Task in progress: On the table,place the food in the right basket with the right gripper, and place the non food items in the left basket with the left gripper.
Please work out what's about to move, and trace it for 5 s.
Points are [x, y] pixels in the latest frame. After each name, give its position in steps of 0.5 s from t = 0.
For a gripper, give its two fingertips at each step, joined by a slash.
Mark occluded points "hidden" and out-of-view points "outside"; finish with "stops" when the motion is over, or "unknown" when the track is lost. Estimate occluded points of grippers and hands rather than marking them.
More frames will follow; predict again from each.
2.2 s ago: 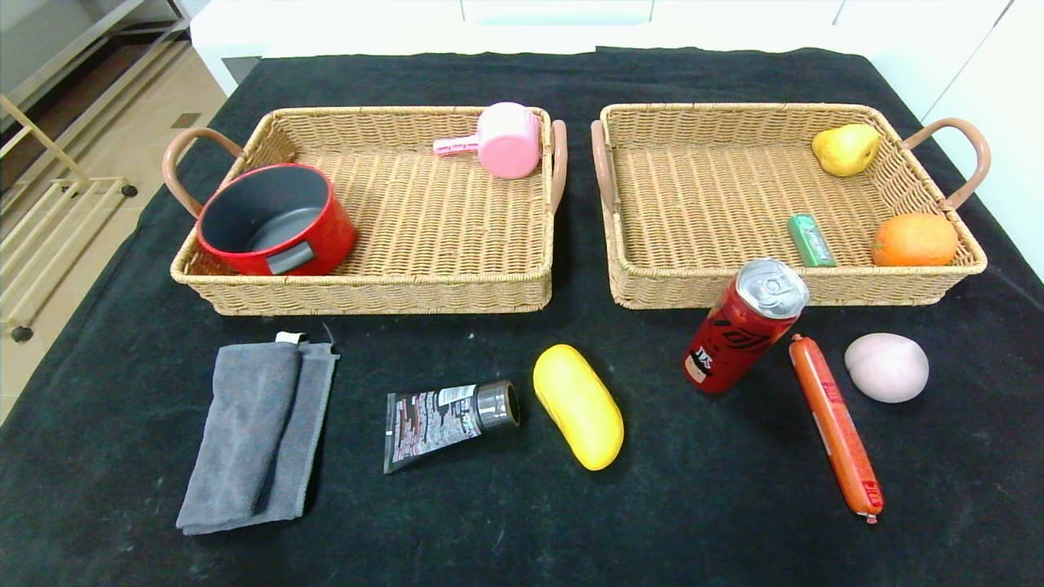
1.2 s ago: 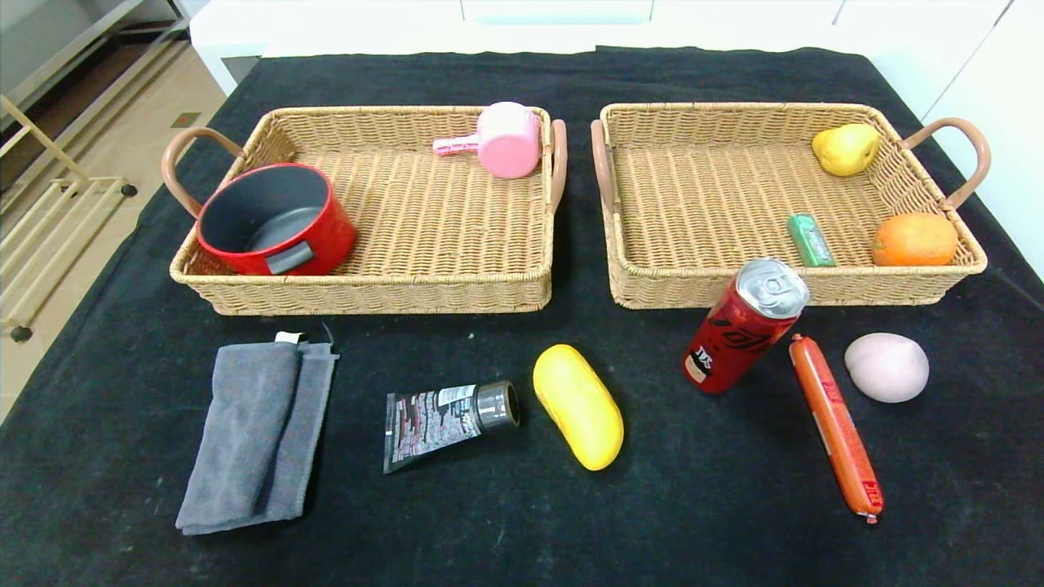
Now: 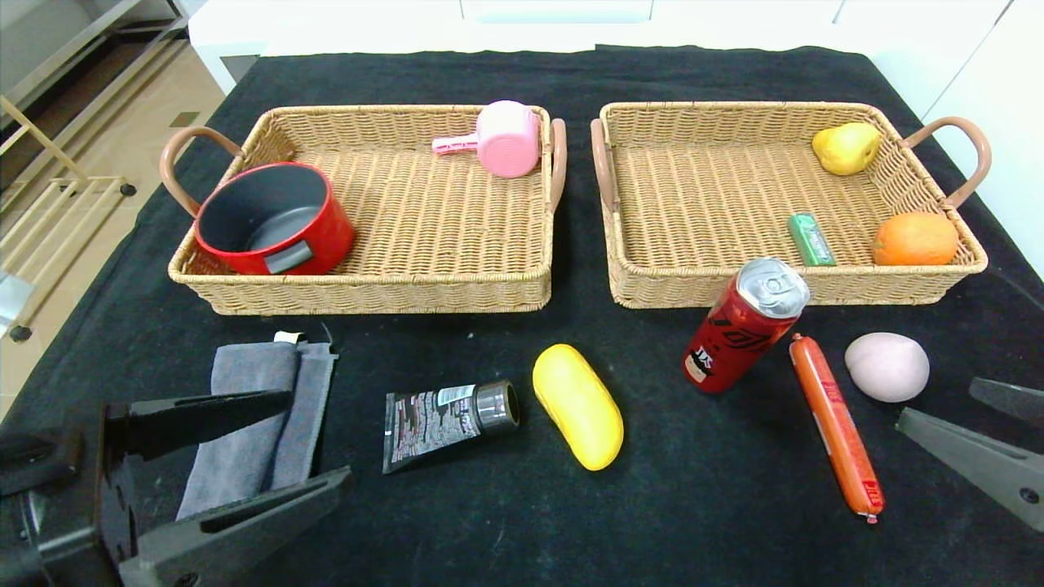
robot's left gripper: [285, 400]/[337, 480] [287, 375]/[342, 451] [293, 375]/[349, 451] [292, 375]/[348, 449] [293, 377]/[349, 452] [294, 379]/[350, 454] [295, 383]/[352, 459] [295, 383]/[351, 459] [295, 385]/[352, 464] stops
robot's right gripper: [909, 418]/[977, 388] [906, 420]/[977, 392] [938, 393]/outside [934, 365]/outside [887, 348]/[993, 361] [870, 345]/[971, 358] [853, 351]/[949, 366] [843, 361]/[936, 375] [836, 364]/[928, 378] [857, 372]/[900, 378] [871, 377]/[884, 378]

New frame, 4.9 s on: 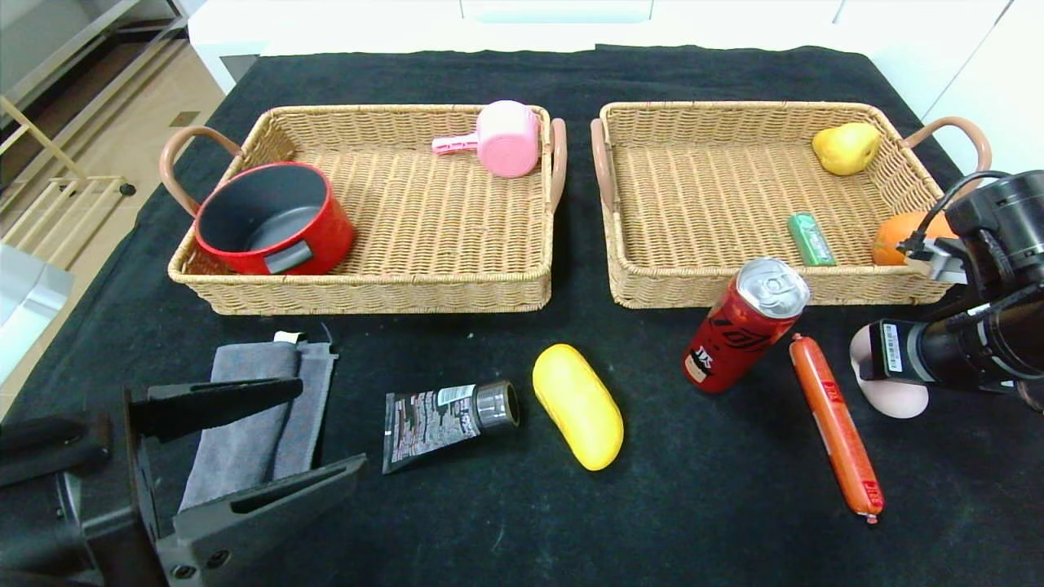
pale pink egg-shaped food: [889, 370] [889, 370] [915, 353] [942, 335] [924, 271] [893, 221] [860, 199] [832, 192] [804, 212] [784, 220] [785, 220]
robot's right gripper: [871, 375]/[884, 377] [870, 381]/[883, 383] [879, 376]/[892, 377] [924, 343]/[935, 344] [911, 268]/[922, 269] [856, 199]/[866, 200] [832, 181]/[841, 182] [811, 187]/[851, 194] [795, 189]/[860, 200] [792, 190]/[867, 202] [823, 222]/[913, 230]

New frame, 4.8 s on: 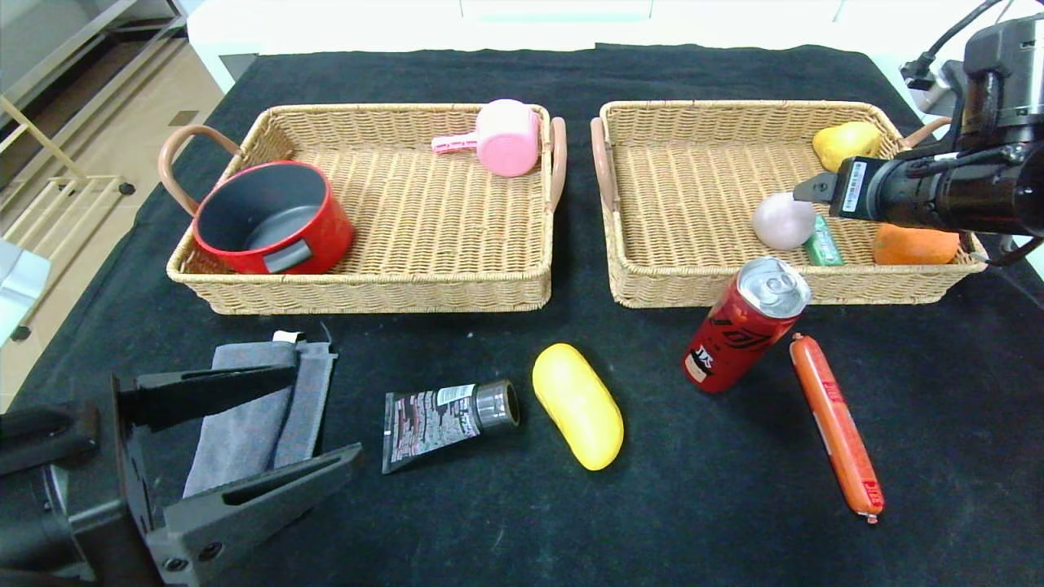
robot's right gripper: [804, 193]/[886, 204] [850, 275]/[950, 277] [863, 372]/[966, 364] [839, 417]/[941, 406] [802, 425]/[900, 416] [789, 427]/[885, 420] [799, 429]/[865, 424] [822, 431]/[845, 429] [823, 435]/[845, 433] [825, 433]/[847, 432] [837, 422]/[859, 421]

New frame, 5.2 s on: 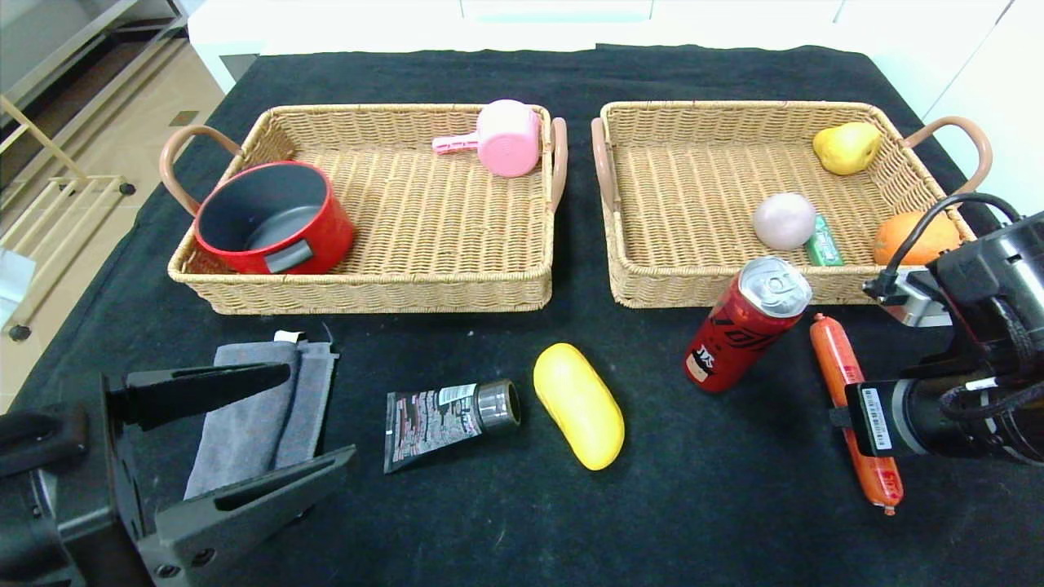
orange wrapped sausage: [855, 413] [878, 371] [886, 290] [877, 247] [868, 203] [860, 165] [859, 197] [858, 222] stops
robot's right gripper: [843, 416]/[866, 414] [864, 375]/[888, 375] [868, 295]/[892, 297] [875, 208]/[899, 211] [860, 174]/[882, 177] [843, 175]/[863, 178] [823, 176]/[872, 184] [810, 180]/[882, 192] [809, 192]/[894, 203] [835, 266]/[926, 272] [861, 346]/[942, 332]

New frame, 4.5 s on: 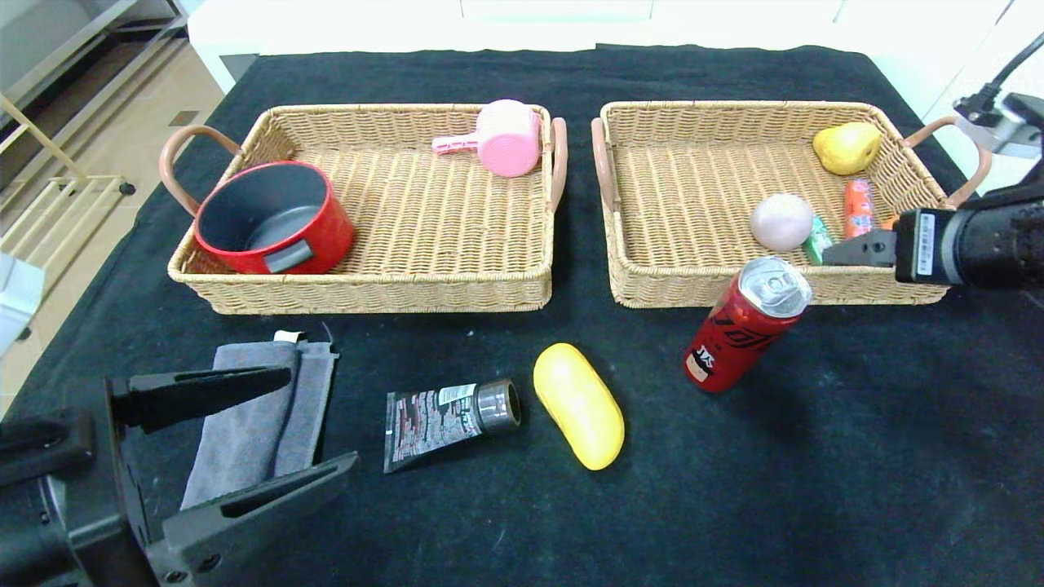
robot's right gripper: [833, 257]/[923, 265] [862, 340]/[944, 328] [806, 401]/[876, 368] [759, 408]/[831, 367] [723, 397]/[798, 357] [701, 357]/[781, 328] [695, 331]/[777, 308] [693, 327]/[775, 306] [711, 321]/[759, 310] stops

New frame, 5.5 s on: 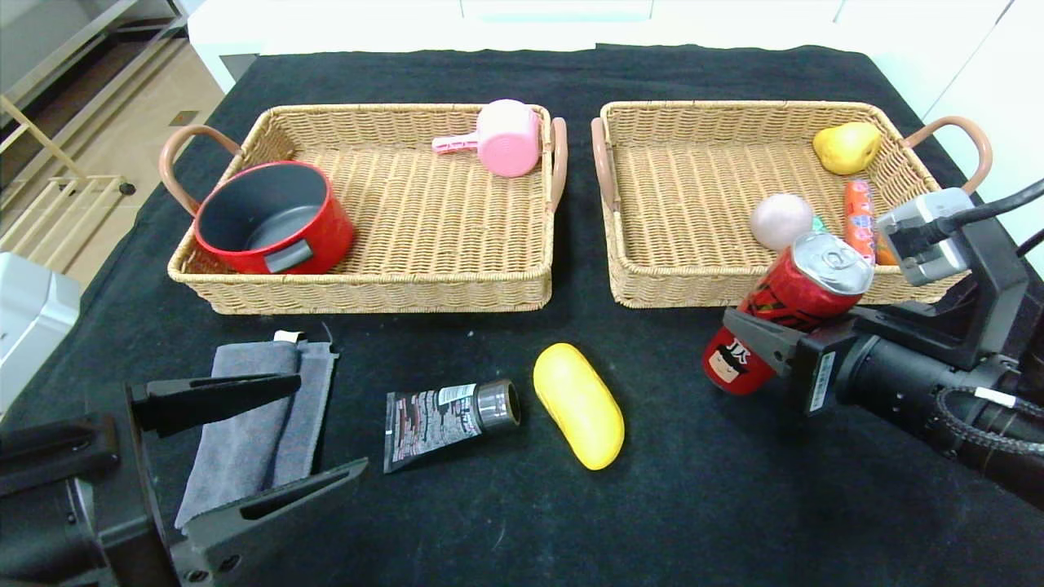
red cola can: [788, 313] [823, 233] [809, 152] [774, 138] [736, 144] [720, 160] [711, 170] stops
robot's right gripper: [736, 315]/[786, 302] [765, 233]/[820, 224] [755, 155]/[810, 151] [732, 140]/[783, 137] [700, 142]/[747, 139] [689, 158]/[733, 155] [681, 162]/[739, 159] [687, 179]/[759, 173] [703, 252]/[787, 234] [638, 339]/[728, 299] [554, 391]/[644, 339]

